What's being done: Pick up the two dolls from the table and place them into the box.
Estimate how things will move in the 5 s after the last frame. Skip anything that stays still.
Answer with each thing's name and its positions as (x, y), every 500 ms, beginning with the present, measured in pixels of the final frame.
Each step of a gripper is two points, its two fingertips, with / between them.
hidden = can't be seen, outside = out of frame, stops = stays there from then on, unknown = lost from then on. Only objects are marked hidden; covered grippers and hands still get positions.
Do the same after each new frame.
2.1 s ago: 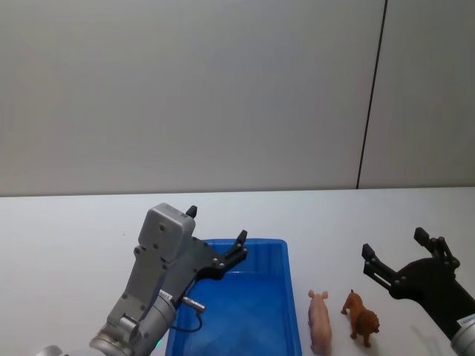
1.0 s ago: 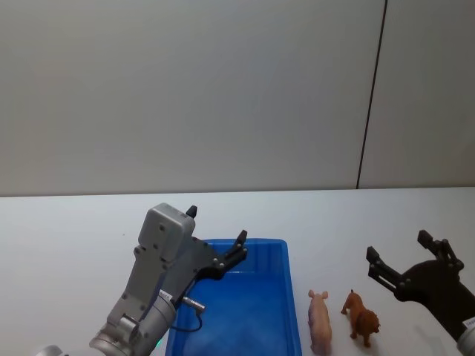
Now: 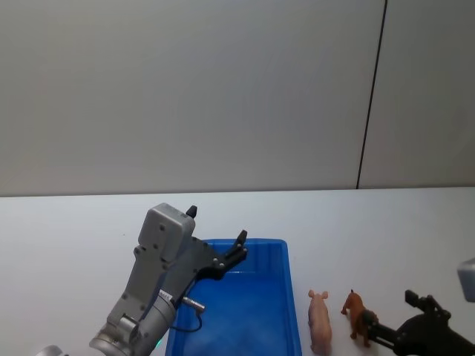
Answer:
brown toy lion: (361, 317) (361, 317) (361, 317) (361, 316) (360, 284) (329, 255) (290, 257) (253, 302) (237, 320) stops
robot's right gripper: (364, 316)/(405, 295) (356, 327)/(397, 308) (351, 328)/(386, 311) (353, 322)/(371, 313) (355, 296)/(373, 287) (330, 252)/(348, 241) (278, 258)/(294, 246) (256, 280)/(287, 255) (289, 282)/(325, 256) (314, 307)/(351, 280) (316, 331)/(352, 306)

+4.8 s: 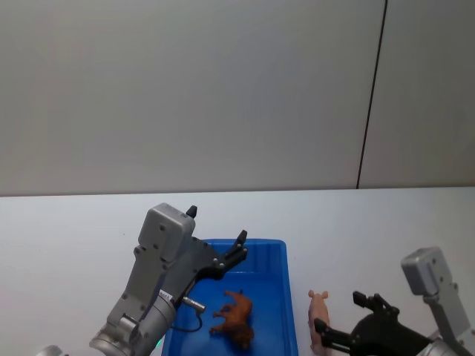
brown toy lion: (235, 320) (235, 320) (235, 320) (235, 320) (235, 320) (234, 322) (231, 325) (228, 328) stops
pink toy pig: (320, 323) (321, 318) (323, 313) (324, 297) (311, 265) (284, 252) (265, 270) (247, 287) (243, 291) stops
robot's left gripper: (193, 208)/(240, 232) (193, 208)/(240, 232) (193, 208)/(240, 232) (193, 208)/(240, 232) (193, 208)/(240, 232) (193, 208)/(240, 232) (193, 209)/(240, 232) (193, 208)/(240, 232) (191, 210)/(238, 234) (151, 238)/(200, 261) (117, 281)/(166, 302)
robot's right gripper: (317, 325)/(353, 299) (312, 331)/(345, 310) (316, 325)/(333, 316) (323, 312)/(338, 305) (311, 276)/(326, 268) (273, 258)/(289, 249) (250, 265)/(281, 245) (282, 268)/(318, 241) (307, 273)/(343, 244) (314, 274)/(350, 245) (316, 274)/(352, 245)

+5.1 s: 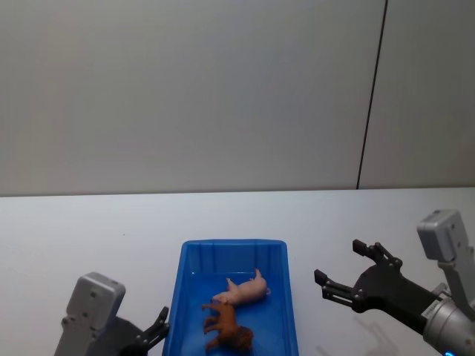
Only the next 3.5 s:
round blue toy: hidden (134, 348) (132, 347) (132, 347) (133, 348) (132, 333) (145, 282) (183, 247)
robot's left gripper: (112, 289)/(162, 309) (98, 307)/(147, 325) (95, 316)/(143, 332) (108, 324)/(154, 340) (119, 333)/(152, 344) (125, 326)/(146, 332) (137, 267)/(155, 274) (185, 217)/(212, 233)

